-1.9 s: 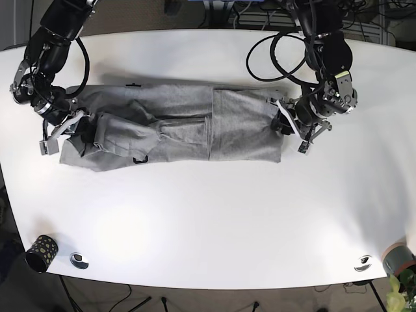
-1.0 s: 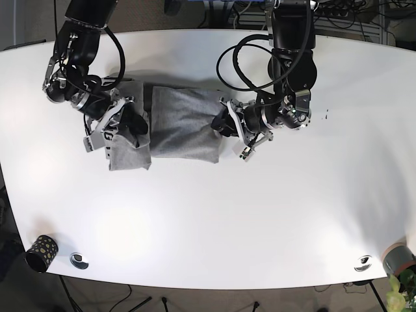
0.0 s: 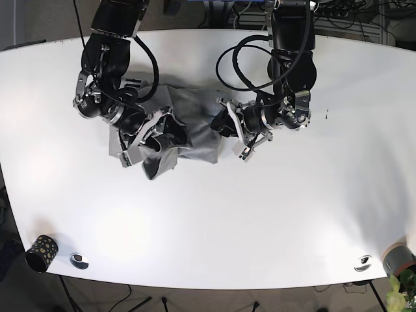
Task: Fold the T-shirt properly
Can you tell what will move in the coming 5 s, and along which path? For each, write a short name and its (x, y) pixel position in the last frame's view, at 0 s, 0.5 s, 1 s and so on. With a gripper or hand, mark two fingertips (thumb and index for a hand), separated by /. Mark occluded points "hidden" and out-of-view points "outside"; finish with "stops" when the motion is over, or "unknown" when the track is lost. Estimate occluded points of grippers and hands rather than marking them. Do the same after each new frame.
grey printed T-shirt: (164, 123) (167, 123) (172, 121) (175, 120) (175, 120) (176, 119) (176, 119) (176, 119) (179, 121) (202, 127) (233, 134)
robot's left gripper: (225, 125)/(219, 121) (224, 124)/(218, 120) (231, 131)/(224, 126) (243, 136)/(236, 130) (268, 144)/(260, 139) (291, 147)/(284, 141) (234, 142)/(228, 134) (205, 123)/(200, 114) (224, 117)/(219, 109) (259, 151)/(255, 144) (281, 183)/(274, 176)
robot's right gripper: (181, 142)/(165, 147) (184, 144)/(162, 154) (140, 135)/(118, 143) (161, 105)/(141, 113) (214, 95)/(197, 107) (218, 95)/(201, 110) (149, 142)/(131, 149) (127, 151)/(117, 153) (126, 139)/(115, 142) (139, 123)/(128, 127) (203, 99)/(193, 109)

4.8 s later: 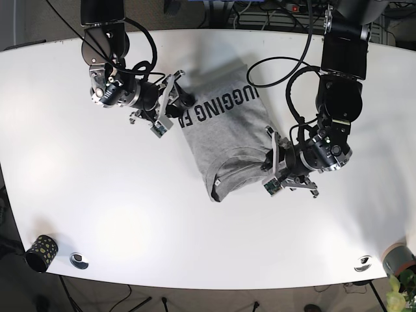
grey printed T-shirt: (231, 133) (239, 134) (247, 135) (274, 138) (313, 142) (378, 133) (407, 116) stops
robot's left gripper: (268, 176)/(262, 168) (282, 177)/(268, 163) (272, 162)/(243, 151) (260, 142)/(232, 131) (329, 141)/(304, 131) (391, 133)/(368, 126) outside/(408, 110) outside/(410, 130) (402, 153)/(376, 148) (349, 153)/(320, 147) (328, 106)/(297, 99)
robot's right gripper: (182, 107)/(171, 115) (237, 82)/(229, 94) (203, 105)/(193, 115) (192, 113)/(181, 122) (191, 113)/(180, 122) (191, 116)/(180, 125) (189, 121)/(178, 130) (182, 123)/(171, 133) (160, 143)/(147, 151) (122, 143)/(108, 147) (108, 96)/(95, 99)

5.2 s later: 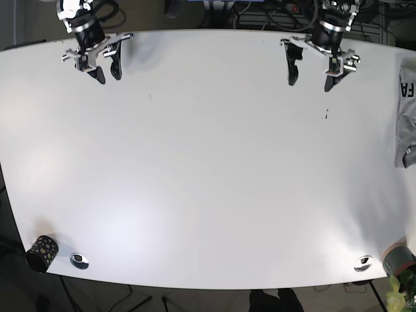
black T-shirt: hidden hidden (231, 303) (207, 261) (184, 219) (172, 200) (172, 200) (211, 189) (214, 161) (205, 169) (208, 164)
hand on the left: outside outside outside outside (108, 263)/(102, 263) (109, 265)/(103, 266) (133, 230)/(129, 213) (145, 177)/(129, 152) (137, 166)/(117, 142) (141, 179)/(120, 152) (153, 205)/(129, 182)
hand on the right: outside outside outside outside (232, 257)/(254, 242) (251, 282)/(267, 268) (248, 288)/(251, 272) (369, 208)/(376, 200) (289, 213)/(309, 193) (289, 228)/(312, 208) (320, 217)/(339, 203)
robot's left gripper: (325, 83)/(292, 76) (316, 25)/(284, 20) outside outside outside (286, 2)/(265, 2) (289, 2)/(267, 2) (289, 4)/(267, 3) (285, 1)/outside (296, 5)/(274, 2) outside
robot's right gripper: (114, 77)/(101, 81) (119, 24)/(105, 28) outside outside outside (160, 8)/(150, 8) (161, 10)/(151, 10) (163, 9)/(153, 9) (163, 6)/(153, 6) outside outside

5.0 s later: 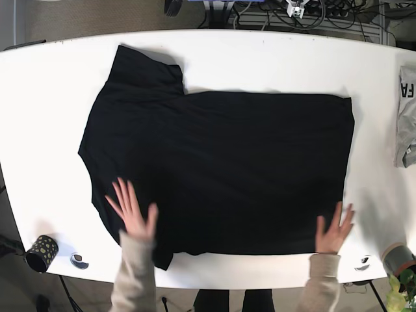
grey printed T-shirt: (408, 117) (408, 117) (411, 125) (402, 189) (339, 276) hidden hidden hidden hidden hidden hidden
hand on the left: (153, 205)/(129, 182) outside (162, 260)/(153, 265) (153, 277)/(142, 277) (165, 283)/(149, 275) outside outside outside outside outside outside
hand on the right: (320, 217)/(339, 203) (389, 170)/(410, 147) (404, 177)/(413, 167) (412, 243)/(412, 248) outside outside outside outside outside outside outside
robot's left gripper: outside outside (322, 4)/outside (334, 38)/(306, 36) (351, 63)/(324, 63) (345, 87)/(314, 82) (330, 92)/(297, 82) (330, 93)/(299, 83) (334, 97)/(302, 87) (335, 97)/(303, 87) (374, 91)/(347, 92)
robot's right gripper: outside outside outside (116, 39)/(102, 41) (124, 61)/(111, 64) (129, 68)/(106, 73) (113, 63)/(93, 64) (123, 61)/(104, 60) (140, 57)/(121, 59) (140, 64)/(130, 65) (136, 63)/(136, 63)

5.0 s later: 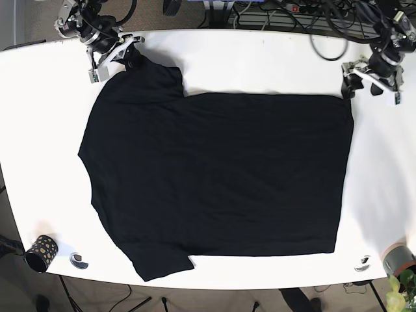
black T-shirt: (207, 168) (207, 168) (207, 168) (207, 168) (207, 166) (209, 152) (210, 149) (210, 146) (212, 153) (214, 161) (216, 166)
robot's left gripper: (374, 91)/(347, 92) (370, 86)/(348, 89) (355, 98)/(334, 100) (350, 104)/(338, 107) (345, 101)/(343, 101) (351, 84)/(350, 84) (350, 59)/(350, 59) (350, 100)/(349, 100) (344, 128)/(343, 128) (345, 140)/(345, 140) (352, 152)/(351, 152)
robot's right gripper: (136, 63)/(136, 63) (131, 62)/(131, 62) (131, 62)/(130, 62) (131, 64)/(130, 64) (129, 64)/(128, 64) (121, 50)/(120, 50) (123, 36)/(123, 36) (119, 71)/(118, 71) (115, 105)/(114, 105) (120, 130)/(120, 130) (119, 151)/(119, 151)

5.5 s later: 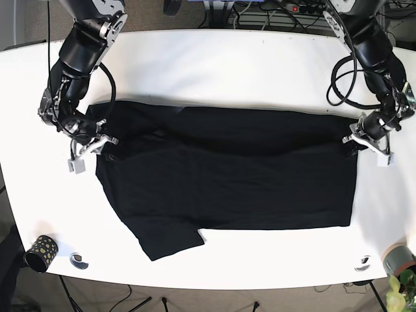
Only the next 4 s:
robot's left gripper: (348, 156)/(347, 156) (355, 167)/(332, 172) (377, 169)/(350, 173) (358, 148)/(331, 146) (361, 140)/(335, 133) (366, 143)/(339, 135) (366, 139)/(339, 131) (362, 137)/(335, 129) (367, 137)/(340, 130)
robot's right gripper: (121, 157)/(120, 157) (128, 165)/(114, 163) (103, 150)/(80, 152) (97, 126)/(73, 128) (103, 122)/(76, 127) (100, 109)/(73, 113) (101, 111)/(72, 117) (111, 114)/(84, 117) (98, 117)/(73, 119)

